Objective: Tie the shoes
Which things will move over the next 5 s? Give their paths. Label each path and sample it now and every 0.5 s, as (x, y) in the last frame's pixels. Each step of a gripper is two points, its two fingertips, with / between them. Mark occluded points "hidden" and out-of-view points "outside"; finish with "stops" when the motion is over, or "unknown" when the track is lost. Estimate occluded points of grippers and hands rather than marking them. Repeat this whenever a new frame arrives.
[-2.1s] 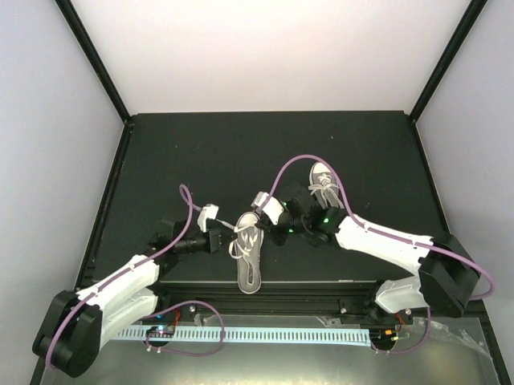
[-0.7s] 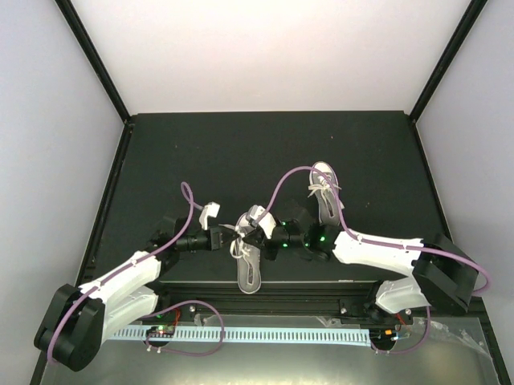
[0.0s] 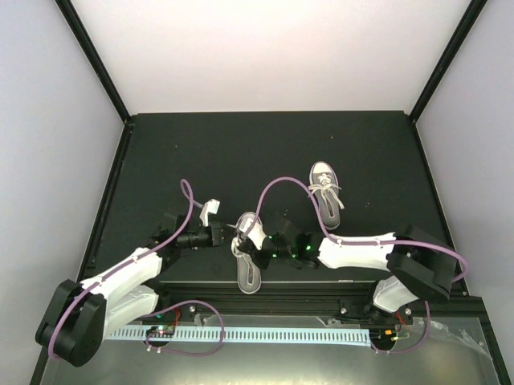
left gripper: (238, 229)/(238, 237) (238, 230)/(238, 239) (238, 231)/(238, 241) (235, 236)/(235, 246) (230, 241)/(231, 251) (234, 243)/(234, 253) (236, 241)/(235, 251) (237, 240)/(236, 249) (232, 239)/(232, 246) (226, 240)/(226, 244) (222, 241)/(223, 244)
right gripper: (238, 245)/(240, 249) (236, 245)/(239, 250) (235, 245)/(238, 250) (234, 240)/(237, 244) (234, 233)/(236, 237) (234, 233)/(236, 237) (234, 233)/(236, 237) (234, 233)/(236, 237) (236, 231)/(240, 237) (233, 222)/(240, 229) (225, 215)/(234, 223)

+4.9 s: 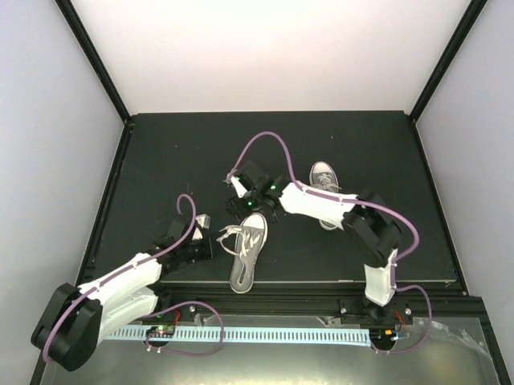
left gripper: (222, 241)/(223, 244) (222, 241)/(223, 244) (222, 241)/(223, 244) (220, 240)/(221, 243) (220, 233)/(221, 235) (231, 223)/(231, 226) (241, 218)/(240, 223) (246, 217)/(245, 225) (246, 216)/(245, 225) (244, 214)/(244, 222) (244, 225)/(243, 229)
right gripper: (227, 211)/(236, 220) (221, 224)/(230, 231) (223, 223)/(230, 228) (245, 202)/(249, 212) (261, 217)/(266, 227) (238, 240)/(245, 251) (231, 240)/(237, 250) (243, 222)/(246, 228) (241, 222)/(244, 227) (244, 218)/(246, 222) (249, 215)/(251, 218)

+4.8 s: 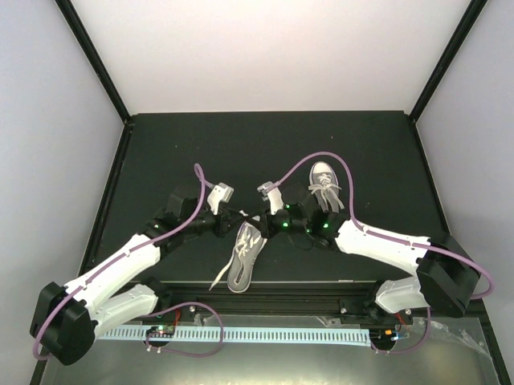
grey sneaker: (248, 252) (248, 252) (248, 252) (248, 252) (248, 252) (247, 252) (248, 251) (250, 253) (253, 252) (261, 249) (268, 245)
white shoelace: (240, 249) (243, 246) (244, 245) (245, 245) (248, 245) (250, 245) (252, 245) (251, 250) (254, 251) (258, 247) (262, 243)
left gripper: (243, 215)/(243, 220) (244, 239)/(243, 243) (242, 248)/(241, 252) (236, 246)/(236, 250) (226, 242)/(226, 246) (216, 238)/(216, 242) (218, 241)/(218, 245) (226, 250)/(226, 254) (237, 250)/(236, 254) (243, 246)/(242, 249) (249, 241)/(248, 244)
right gripper: (245, 217)/(247, 220) (256, 213)/(257, 216) (260, 212)/(262, 215) (267, 216)/(268, 219) (285, 226)/(286, 230) (303, 236)/(303, 241) (312, 235)/(312, 240) (303, 238)/(303, 243) (293, 238)/(293, 243) (288, 233)/(289, 240) (283, 228)/(284, 237)

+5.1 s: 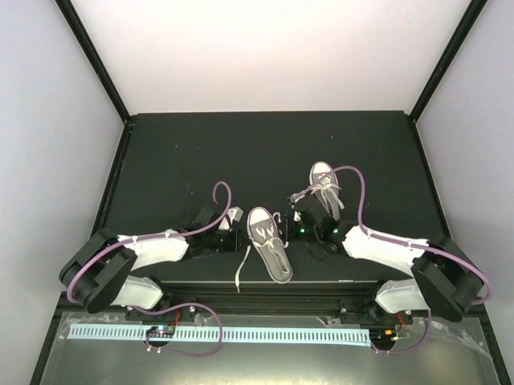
left gripper: (250, 241)/(249, 244) (248, 243)/(245, 254) (249, 247)/(244, 258) (251, 243)/(247, 253) (250, 243)/(246, 251) (249, 243)/(246, 249) stops
right gripper: (282, 227)/(284, 237) (291, 227)/(292, 235) (291, 227)/(292, 235) (290, 227)/(290, 235) (264, 220)/(266, 228) (238, 213)/(241, 221) (233, 218)/(236, 225) (244, 234)/(246, 239) (249, 244)/(252, 248) (250, 243)/(252, 247) (256, 239)/(258, 243)

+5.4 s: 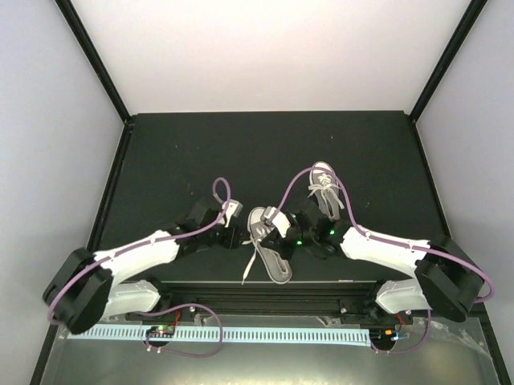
white shoelace: (258, 245) (259, 245) (260, 245) (259, 245) (257, 245) (262, 252) stops
left gripper: (250, 235)/(248, 242) (253, 235)/(251, 242) (257, 236)/(255, 242) (254, 238)/(252, 243) (247, 241)/(245, 245) (264, 262)/(262, 266) (263, 243)/(261, 249) (260, 229)/(259, 237) (261, 227)/(261, 234) (263, 227)/(263, 230) (263, 227)/(263, 230)

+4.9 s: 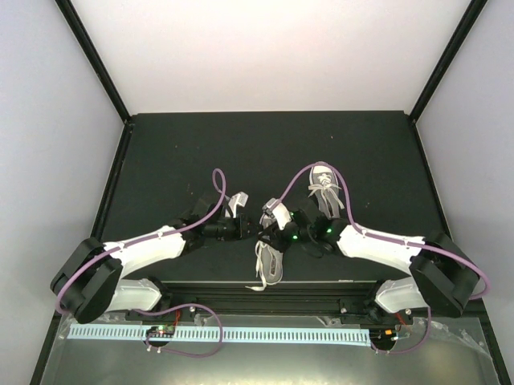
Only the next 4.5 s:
grey sneaker: (271, 245) (271, 245) (272, 245) (272, 245) (272, 250) (272, 255) stops
left gripper: (263, 227)/(263, 230) (263, 227)/(263, 230) (262, 227)/(262, 230) (262, 227)/(262, 231) (260, 229)/(260, 233) (259, 231)/(259, 235) (259, 233)/(259, 236) (259, 233)/(259, 236) (261, 234)/(260, 237) (261, 238)/(260, 242)
right gripper: (258, 235)/(263, 242) (255, 257)/(262, 266) (252, 268)/(261, 277) (248, 276)/(260, 286) (250, 279)/(260, 288) (251, 282)/(261, 290) (252, 285)/(261, 291) (267, 292)/(273, 297) (274, 284)/(279, 287) (271, 270)/(276, 274)

